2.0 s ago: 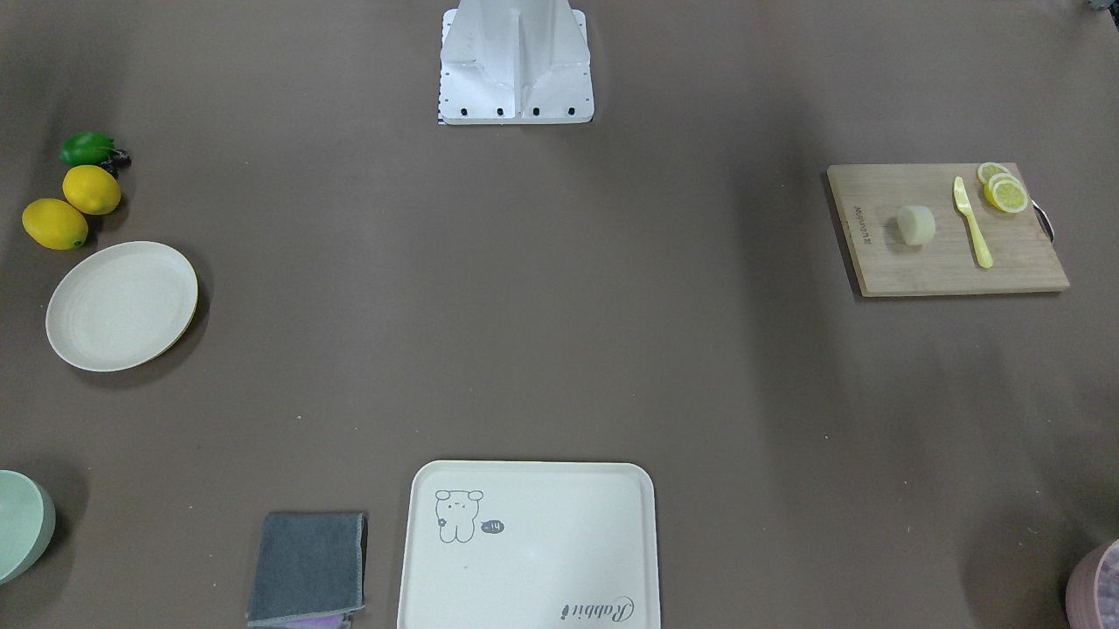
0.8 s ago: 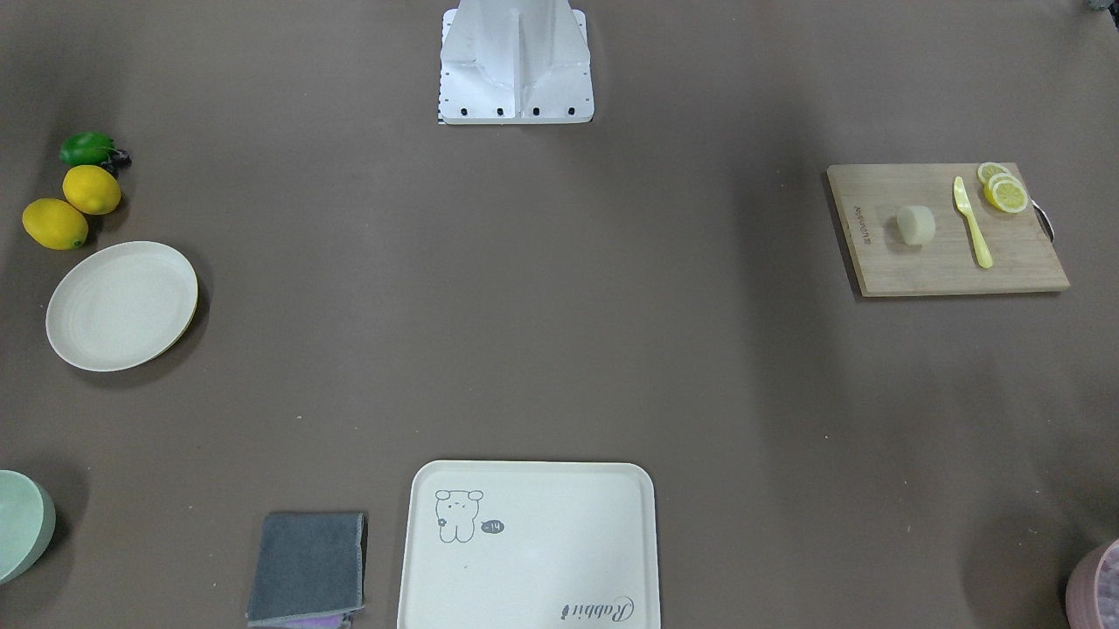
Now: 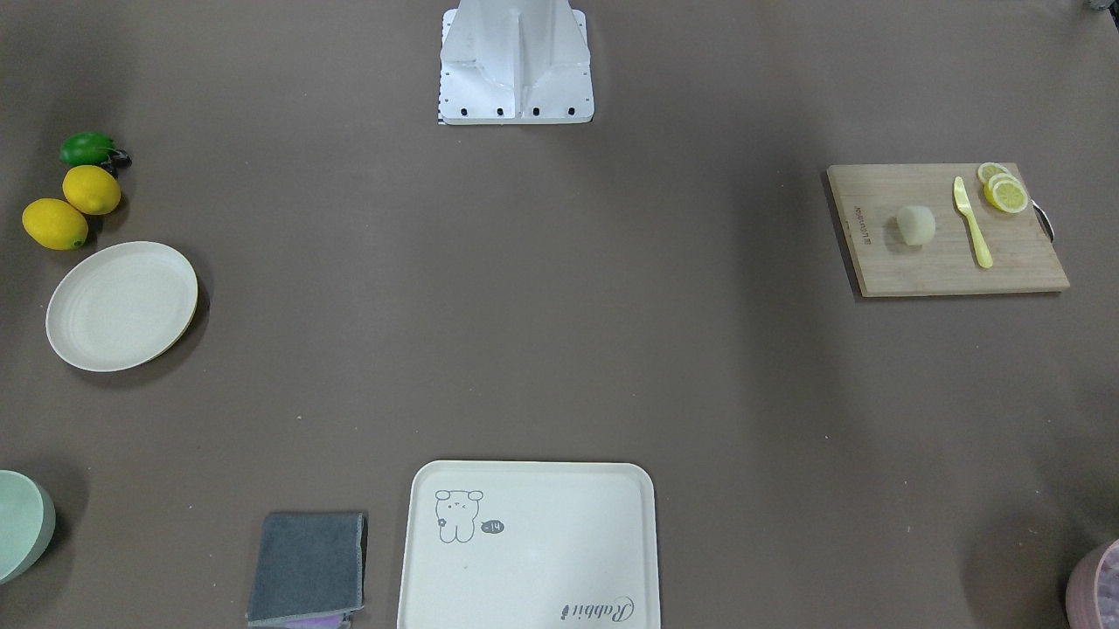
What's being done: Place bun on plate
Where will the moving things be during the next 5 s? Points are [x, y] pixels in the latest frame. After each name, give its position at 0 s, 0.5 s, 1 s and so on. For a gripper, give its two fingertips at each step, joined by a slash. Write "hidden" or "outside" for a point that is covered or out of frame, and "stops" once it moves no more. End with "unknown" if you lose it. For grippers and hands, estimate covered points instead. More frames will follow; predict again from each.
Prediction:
round white plate: [122, 306] [122, 306] [122, 306] [122, 306] [122, 306] [122, 306] [122, 306] [122, 306] [120, 304] [175, 302] [274, 301]
robot's left gripper: outside outside/[1113, 210] [1106, 251]/[1043, 220] [1096, 259]/[1031, 232] stops
robot's right gripper: outside outside outside outside outside [22, 294]/outside [59, 313]/[15, 318] [68, 310]/[48, 312] [69, 303]/[59, 304] [74, 300]/[69, 301] [123, 297]/[120, 297]

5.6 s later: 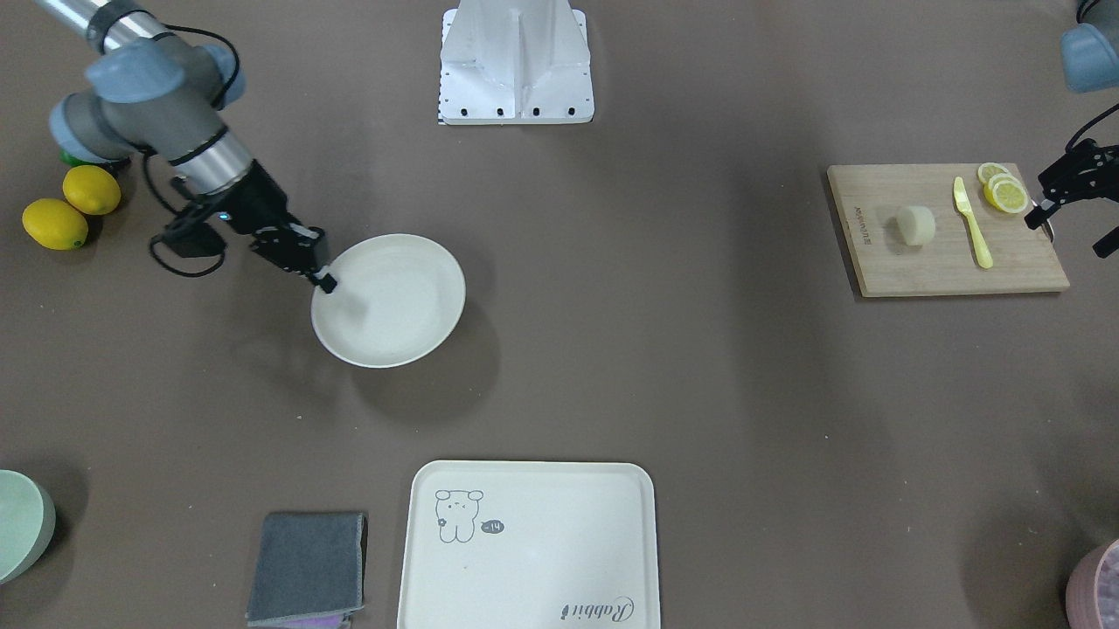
round white plate: [388, 301] [530, 259] [557, 262] [573, 269] [582, 273] stops
pale steamed bun: [914, 224] [914, 224] [914, 224] [914, 224] [914, 224] [914, 224] [914, 224] [912, 224] [897, 224] [882, 224] [797, 231]
robot's left gripper: [1096, 252]/[1031, 226] [1093, 253]/[1029, 227] [1091, 252]/[1028, 226] [1091, 251]/[1029, 225] [1077, 248]/[1015, 224] [986, 242]/[928, 228] [974, 240]/[921, 228] [948, 239]/[901, 228] [937, 237]/[894, 226] [901, 231]/[892, 228] [810, 246]/[802, 244]
robot's right gripper: [331, 290]/[328, 290] [477, 243]/[474, 243] [505, 239]/[503, 239] [532, 245]/[514, 242] [490, 233]/[434, 222] [329, 247]/[264, 237] [169, 254]/[95, 250] [123, 251]/[46, 250] [119, 252]/[42, 251] [101, 252]/[24, 251] [36, 241]/outside

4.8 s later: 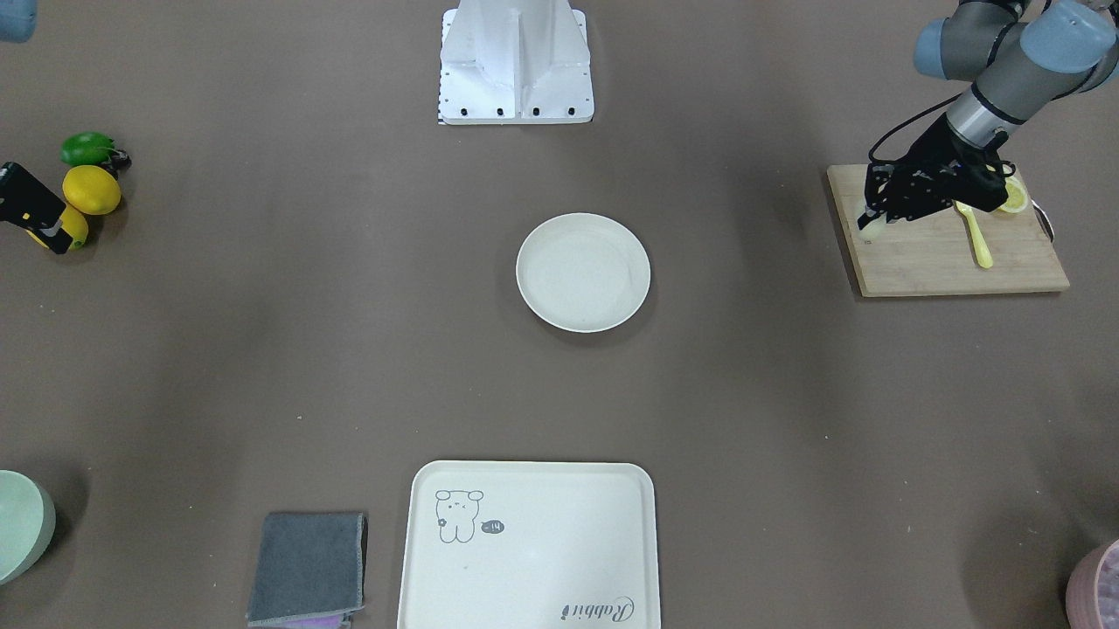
pale steamed bun: [874, 224] [712, 240] [633, 253] [563, 266] [581, 273] stops
robot's left gripper: [868, 230]/[861, 227] [718, 251]/[713, 249] [546, 247]/[541, 245] [561, 271]/[556, 271] [591, 279]/[559, 274] [621, 240]/[561, 232] [664, 244]/[599, 237] [886, 248]/[806, 237] outside/[1066, 220] outside outside
robot's right gripper: [66, 247]/outside [23, 236]/outside [19, 234]/outside [20, 233]/outside [15, 231]/outside outside outside outside outside outside outside

